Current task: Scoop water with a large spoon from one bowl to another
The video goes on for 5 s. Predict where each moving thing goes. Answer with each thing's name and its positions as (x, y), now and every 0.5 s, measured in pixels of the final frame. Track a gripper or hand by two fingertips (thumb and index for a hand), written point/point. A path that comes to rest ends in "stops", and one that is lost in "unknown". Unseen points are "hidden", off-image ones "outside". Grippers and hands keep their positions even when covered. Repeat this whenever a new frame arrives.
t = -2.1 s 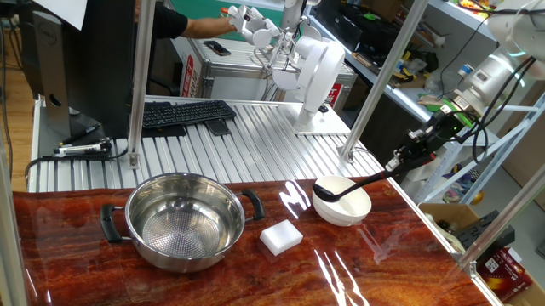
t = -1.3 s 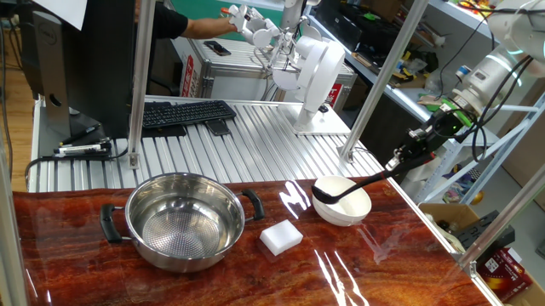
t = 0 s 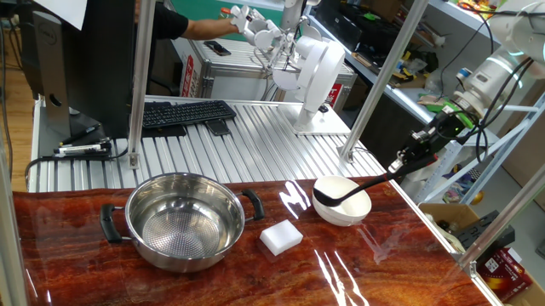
black ladle: (376, 181) (376, 182) (378, 182) (379, 183) (379, 184) (378, 182) (374, 178) (368, 174) (361, 169) (353, 166) (345, 169)
human hand on the right: (239, 25)/(232, 14) (240, 26)/(232, 14) (241, 27)/(234, 15) (242, 27)/(235, 15) (241, 27)/(235, 16) (239, 26)/(232, 16) (235, 24)/(229, 14) (230, 22)/(223, 12) (225, 20)/(217, 9) (219, 18)/(212, 7) (214, 19)/(206, 6)
gripper: (390, 173)/(393, 176) (391, 176)/(395, 179) (393, 176)/(396, 179) (393, 177)/(396, 180) (394, 176)/(397, 178) (391, 176)/(395, 177) (384, 172)/(389, 173) (378, 165)/(383, 166) (370, 159)/(375, 159) (362, 157)/(368, 157) (352, 161)/(359, 162)

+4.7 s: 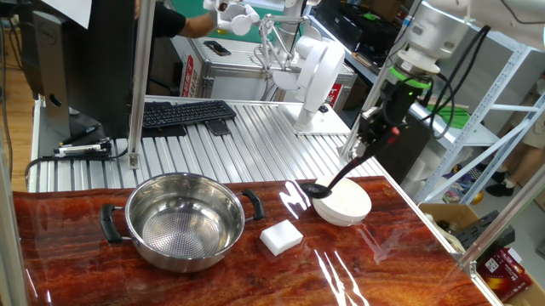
black ladle: (350, 166) (342, 171) (336, 173) (328, 175) (322, 177) (315, 178) (311, 180) (308, 183) (304, 187) (301, 191) (301, 191)
human hand on the right: (217, 18)/(209, 6) (211, 20)/(204, 7) (209, 22)/(201, 8) (206, 25)/(197, 10) (204, 28)/(194, 11) (201, 29)/(192, 13) (200, 31)/(191, 15) (199, 32)/(190, 17) (198, 33)/(189, 19) stops
gripper: (356, 158)/(362, 158) (346, 162)/(353, 163) (338, 165)/(346, 167) (330, 168)/(337, 169) (323, 168)/(330, 169) (317, 171)/(324, 173) (312, 175)/(320, 176) (308, 180)/(316, 182) (305, 185)/(312, 186) stops

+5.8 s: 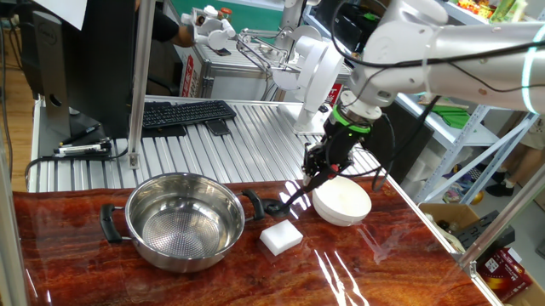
black ladle: (301, 191) (301, 191) (301, 191) (301, 190) (300, 190) (300, 190) (300, 190) (299, 190) (294, 185) (287, 179) (280, 176)
human hand on the right: (197, 35)/(188, 21) (197, 35)/(188, 21) (197, 35)/(188, 21) (198, 36)/(190, 23) (207, 41)/(199, 30) (214, 44)/(207, 36) (215, 45)/(209, 37) (215, 46)/(209, 37) (213, 45)/(207, 36) (210, 44)/(203, 35) (207, 44)/(201, 37)
gripper: (305, 185)/(312, 187) (304, 185)/(312, 186) (304, 185)/(311, 186) (304, 185)/(311, 186) (305, 185)/(312, 186) (304, 185)/(311, 186) (304, 185)/(311, 186) (304, 185)/(311, 186) (300, 182)/(307, 182) (292, 173)/(298, 174) (283, 169)/(290, 170)

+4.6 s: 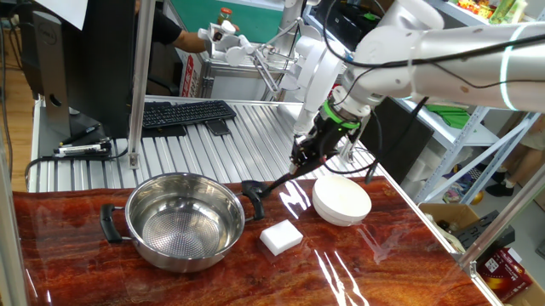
black ladle: (285, 178) (278, 176) (276, 178) (274, 182) (272, 185) (270, 187) (269, 192) (269, 197) (270, 202) (270, 207) (268, 211)
human hand on the right: (209, 43)/(203, 35) (207, 45)/(201, 37) (206, 46)/(200, 39) (205, 49)/(199, 41) (204, 53)/(198, 45) (204, 54)/(198, 47) (205, 58)/(199, 51) (206, 60)/(200, 54) stops
gripper: (290, 172)/(297, 173) (282, 170)/(288, 170) (278, 175)/(285, 176) (278, 180)/(285, 180) (277, 185)/(283, 185) (276, 190)/(282, 190) (276, 199)/(282, 199) (279, 203)/(284, 203) (280, 207)/(286, 206) (280, 207)/(286, 206) (277, 207)/(291, 205)

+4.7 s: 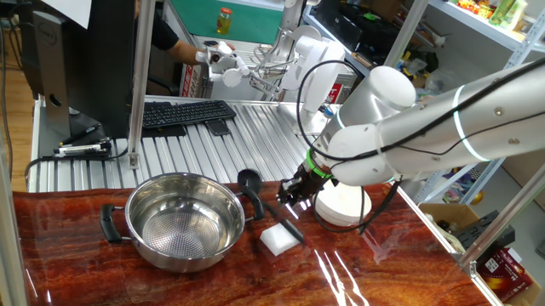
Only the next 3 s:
human hand on the right: (207, 61)/(202, 56) (207, 60)/(202, 54) (208, 58)/(203, 52) (209, 55)/(204, 48) (213, 53)/(207, 45) (215, 52)/(209, 42) (216, 50)/(210, 40)
gripper: (279, 207)/(287, 206) (275, 206)/(293, 203) (280, 201)/(292, 200) (294, 197)/(296, 196) (303, 190)/(303, 190) (308, 188)/(308, 188) (310, 182)/(310, 182)

